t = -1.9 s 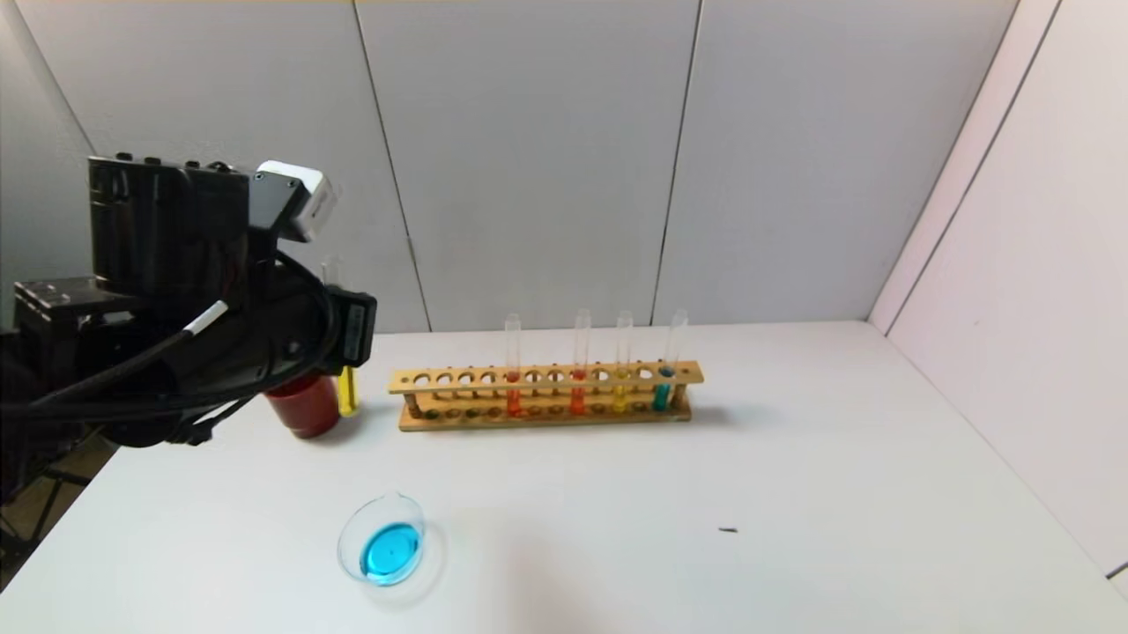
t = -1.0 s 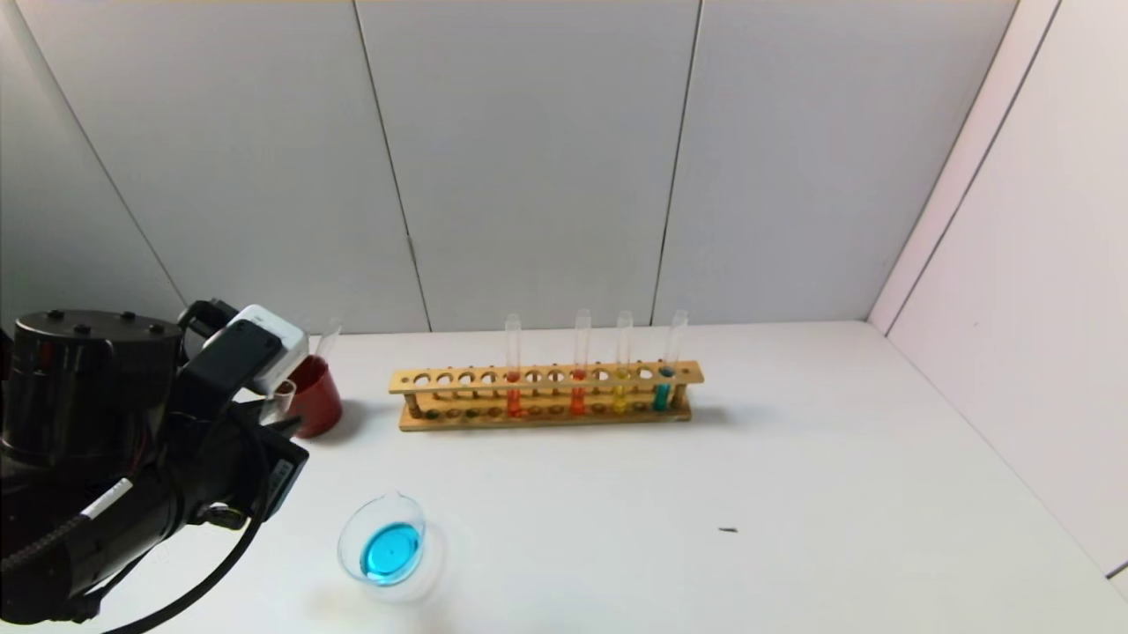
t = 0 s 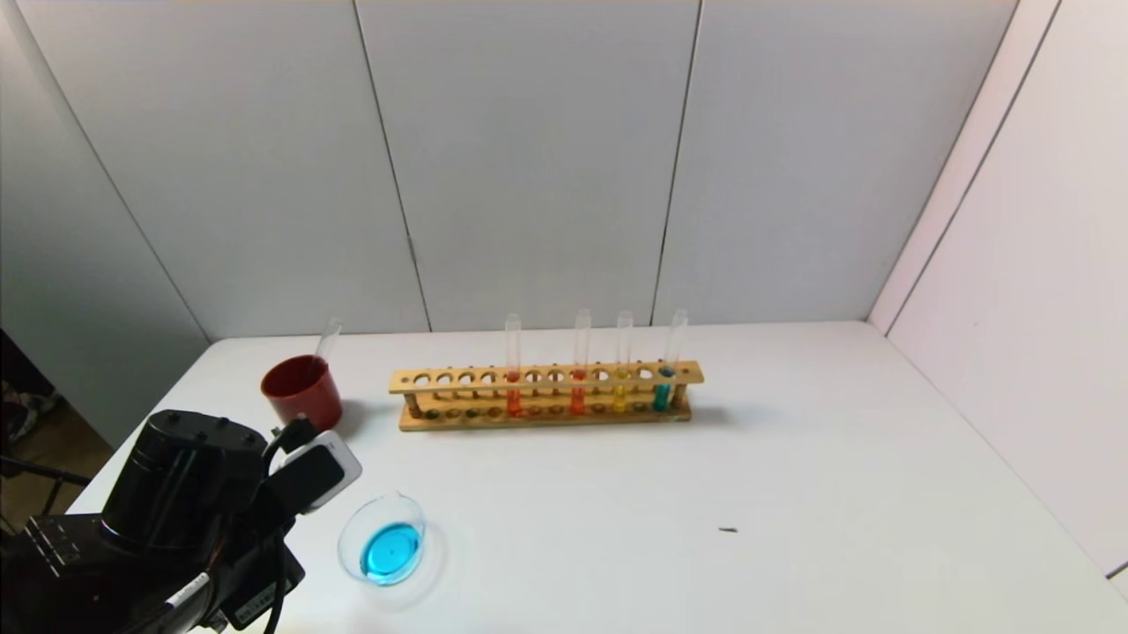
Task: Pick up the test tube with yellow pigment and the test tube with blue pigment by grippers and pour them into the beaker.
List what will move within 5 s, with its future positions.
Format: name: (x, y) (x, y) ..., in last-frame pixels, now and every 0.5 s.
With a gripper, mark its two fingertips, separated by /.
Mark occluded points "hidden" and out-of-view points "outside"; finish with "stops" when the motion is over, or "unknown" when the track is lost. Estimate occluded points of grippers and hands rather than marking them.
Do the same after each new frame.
test tube with yellow pigment: hidden hidden hidden hidden (253, 567) (255, 553) (252, 545) (244, 537) (241, 530) (248, 527) (264, 528)
robot's left gripper: (279, 505)/(289, 518) (306, 526)/(313, 540) (334, 533)/(339, 548) (316, 550)/(319, 566) (314, 535)/(316, 551) (296, 532)/(297, 548) (299, 530)/(299, 546) (296, 528)/(295, 545) (293, 517)/(291, 533) (300, 518)/(298, 535) (315, 523)/(312, 540)

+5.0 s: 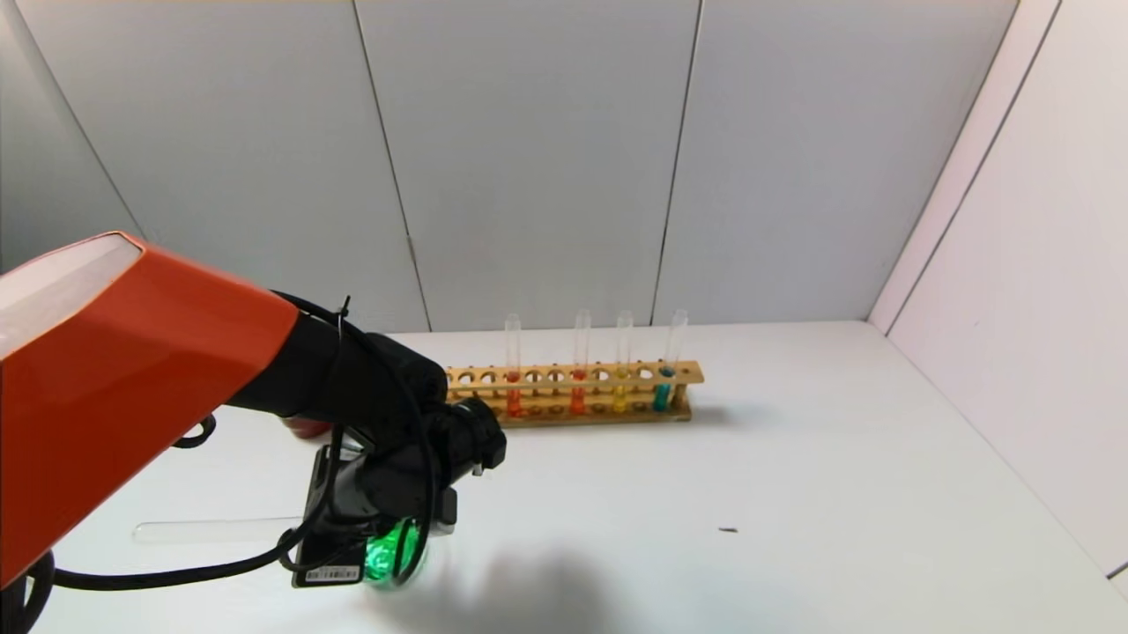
test tube with yellow pigment: (264, 528) (273, 532) (263, 530) (226, 563) (236, 519) (237, 420) (234, 332) (256, 302) (281, 309) (291, 335) (296, 353)
robot's left gripper: (315, 523)/(312, 540) (318, 529)/(315, 546) (310, 523)/(307, 540) (301, 524)/(306, 541) (299, 450)/(313, 462) (257, 346)/(275, 350) (230, 278)/(247, 279) (253, 267)/(268, 267) (286, 280)/(299, 280) (287, 299)/(300, 299) (281, 328)/(293, 328)

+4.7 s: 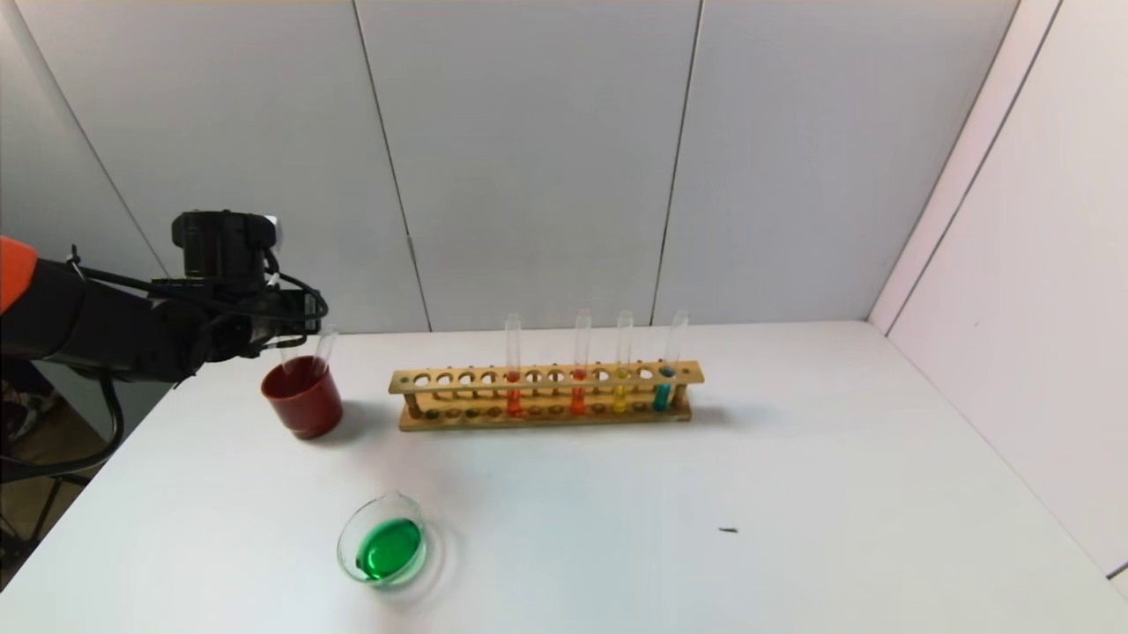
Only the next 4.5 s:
robot's left gripper: (285, 312)/(297, 312) (276, 335)/(291, 334) (244, 326)/(307, 325) (169, 293)/(270, 293) outside/(113, 317) outside outside outside outside outside

